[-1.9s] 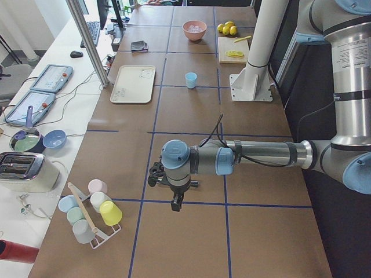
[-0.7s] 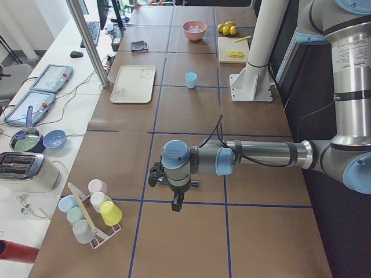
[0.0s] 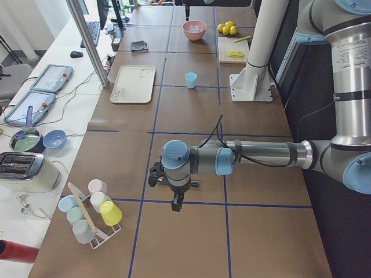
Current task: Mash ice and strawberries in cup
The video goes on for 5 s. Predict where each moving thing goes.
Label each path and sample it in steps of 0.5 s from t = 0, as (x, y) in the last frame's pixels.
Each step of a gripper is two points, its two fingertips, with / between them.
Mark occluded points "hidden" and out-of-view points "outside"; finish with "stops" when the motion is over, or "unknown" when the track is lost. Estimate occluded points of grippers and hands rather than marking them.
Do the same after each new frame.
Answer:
ice cube: (191, 29) (191, 29) (191, 29) (191, 29) (191, 29) (191, 29) (187, 32) (183, 34) (184, 45) (186, 59) (188, 73)
robot's right gripper: (187, 21)/(187, 15) (188, 28)/(187, 22) (189, 30)/(188, 25) (191, 31)/(190, 26) (192, 31)/(191, 27) (191, 29)/(190, 28) (183, 24)/(182, 23) (182, 32)/(181, 31) (185, 50)/(185, 49) (189, 68)/(189, 66) (189, 74)/(190, 72)

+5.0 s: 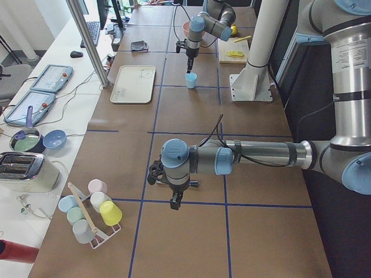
robot's right gripper: (189, 74)/(190, 72) (191, 76)/(191, 70) (187, 72)/(187, 63) (186, 50)/(184, 43) (189, 30)/(186, 25) (192, 27)/(188, 22) (193, 30)/(189, 25) (196, 33)/(193, 29) stops

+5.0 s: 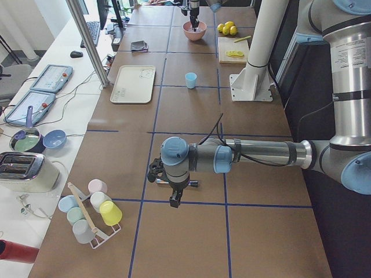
ice cube: (195, 31) (192, 29) (186, 36) (186, 54) hidden hidden hidden hidden hidden hidden hidden
robot's right gripper: (195, 32)/(194, 30) (190, 29)/(189, 27) (183, 39)/(183, 38) (185, 55)/(186, 53) (189, 70)/(190, 68) (190, 75)/(191, 73) (188, 76)/(191, 68) (185, 52)/(186, 45) (188, 29)/(187, 23) (193, 23)/(190, 17) (196, 24)/(194, 19)

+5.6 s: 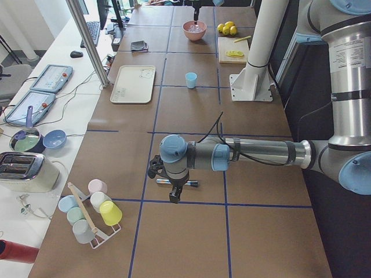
ice cube: (198, 28) (198, 28) (198, 28) (198, 28) (196, 27) (190, 33) (184, 40) (186, 60) (189, 70) hidden hidden
robot's right gripper: (196, 25)/(197, 21) (197, 27)/(198, 23) (198, 28)/(199, 25) (198, 28)/(198, 26) (197, 27)/(197, 26) (187, 26)/(187, 25) (184, 39)/(184, 38) (187, 58)/(187, 57) (189, 71)/(190, 69) (191, 74)/(192, 71) (191, 75)/(192, 67)

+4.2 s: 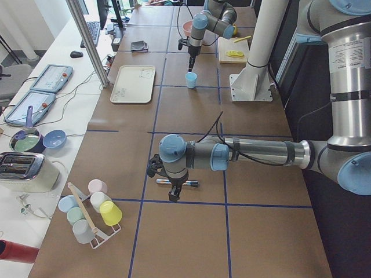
robot's left gripper: (177, 197)/(184, 178) (177, 197)/(185, 178) (177, 198)/(185, 178) (177, 198)/(184, 178) (175, 196)/(183, 177) (166, 190)/(176, 172) (154, 180)/(166, 163) (159, 162)/(169, 147) (171, 155)/(176, 141) (178, 157)/(183, 143) (182, 161)/(186, 148)
robot's right gripper: (191, 72)/(191, 70) (191, 74)/(192, 70) (191, 74)/(192, 66) (179, 62)/(181, 54) (171, 37)/(172, 30) (178, 14)/(175, 8) (191, 1)/outside (194, 0)/outside stops

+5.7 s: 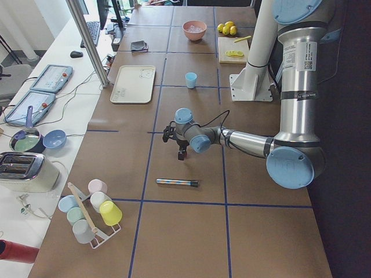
red strawberry: (184, 153) (184, 150) (184, 146) (183, 138) (182, 112) (186, 87) (191, 71) (191, 70) (191, 69) hidden hidden
robot's left gripper: (183, 158)/(187, 145) (184, 158)/(187, 145) (185, 154)/(187, 148) (185, 141)/(186, 136) (181, 110)/(182, 106) (190, 83)/(190, 80) (192, 70)/(192, 67) (193, 69)/(192, 66) (193, 71)/(192, 68) (193, 72)/(192, 64) (193, 80)/(194, 70)

